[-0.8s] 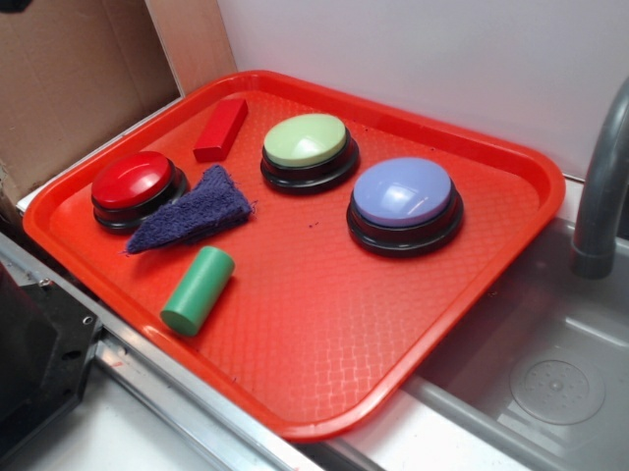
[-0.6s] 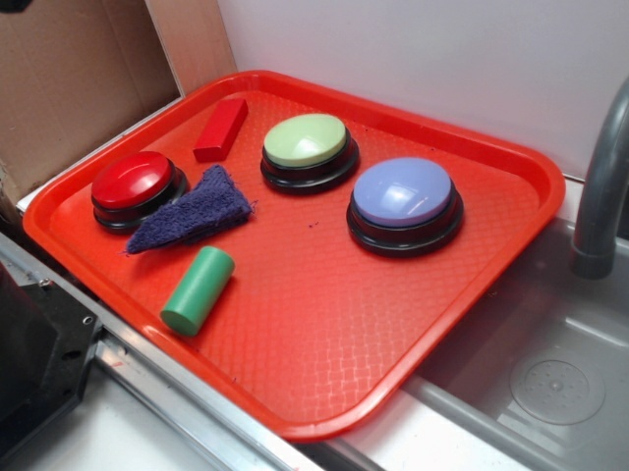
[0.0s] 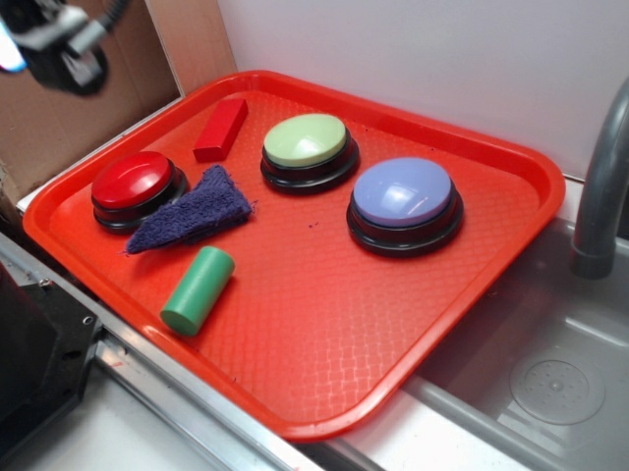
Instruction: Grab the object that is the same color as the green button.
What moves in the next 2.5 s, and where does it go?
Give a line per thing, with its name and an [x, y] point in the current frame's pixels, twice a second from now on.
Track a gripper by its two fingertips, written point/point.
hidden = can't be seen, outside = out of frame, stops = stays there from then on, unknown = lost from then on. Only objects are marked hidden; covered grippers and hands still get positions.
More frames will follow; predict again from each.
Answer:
green cylinder: [198, 290] [198, 290] [198, 290] [202, 295] [201, 278] [194, 204]
robot's right gripper: [30, 74]/[90, 87] [119, 202]/[195, 206] [172, 270]/[247, 273] [192, 294]/[262, 295] [205, 291]/[259, 297] [199, 201]/[247, 217]

